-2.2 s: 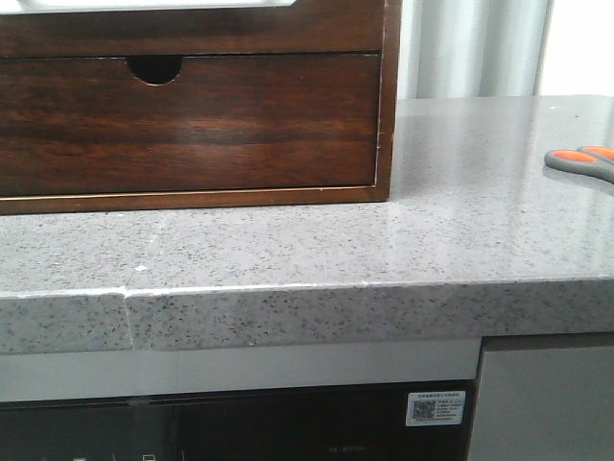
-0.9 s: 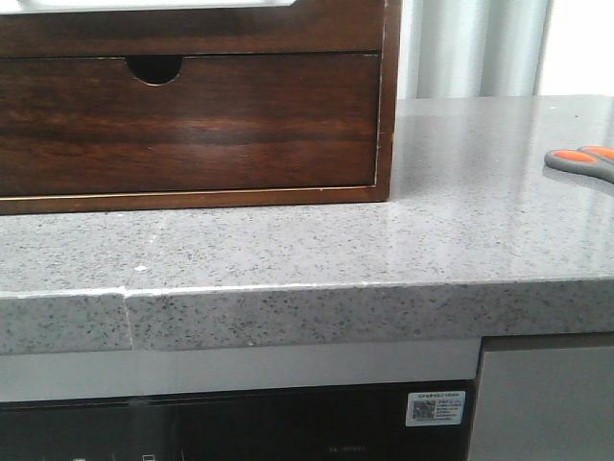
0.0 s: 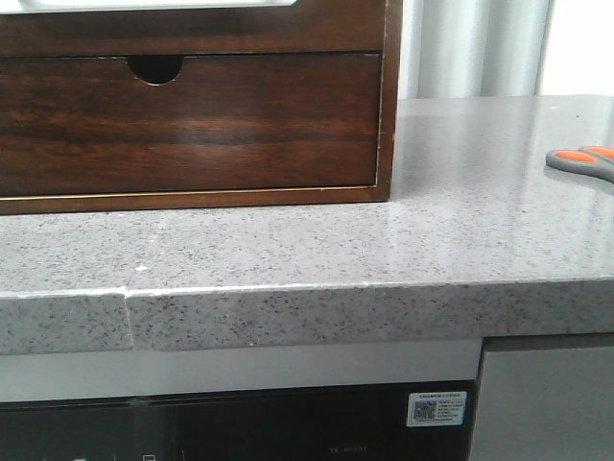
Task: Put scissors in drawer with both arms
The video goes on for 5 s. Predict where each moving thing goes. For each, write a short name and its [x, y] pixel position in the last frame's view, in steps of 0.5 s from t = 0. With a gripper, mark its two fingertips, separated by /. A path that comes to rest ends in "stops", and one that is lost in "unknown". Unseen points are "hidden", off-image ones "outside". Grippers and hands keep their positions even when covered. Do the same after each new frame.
wooden drawer with white handle: [190, 25] [190, 25] [190, 25] [190, 25] [190, 25] [190, 25] [190, 25] [191, 25] [193, 28] [198, 29] [200, 35]
left gripper: outside outside outside outside outside [46, 10]/[50, 0] [62, 10]/[68, 0] [69, 9]/[76, 0] [59, 7]/[67, 0] outside outside

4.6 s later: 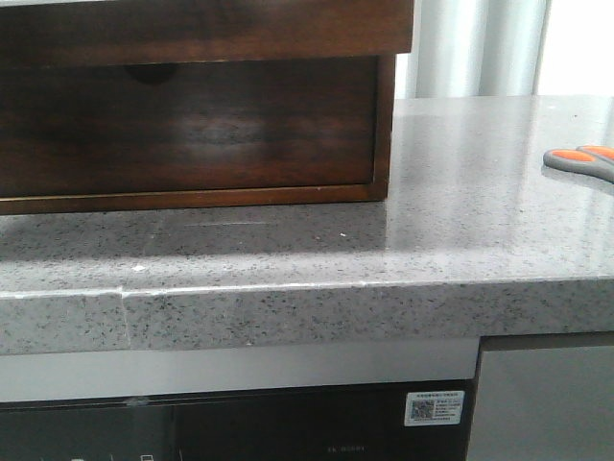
right gripper: outside outside outside outside outside [605, 155]/[612, 155] [610, 183]/[612, 182] [612, 186]/[612, 183] outside outside outside

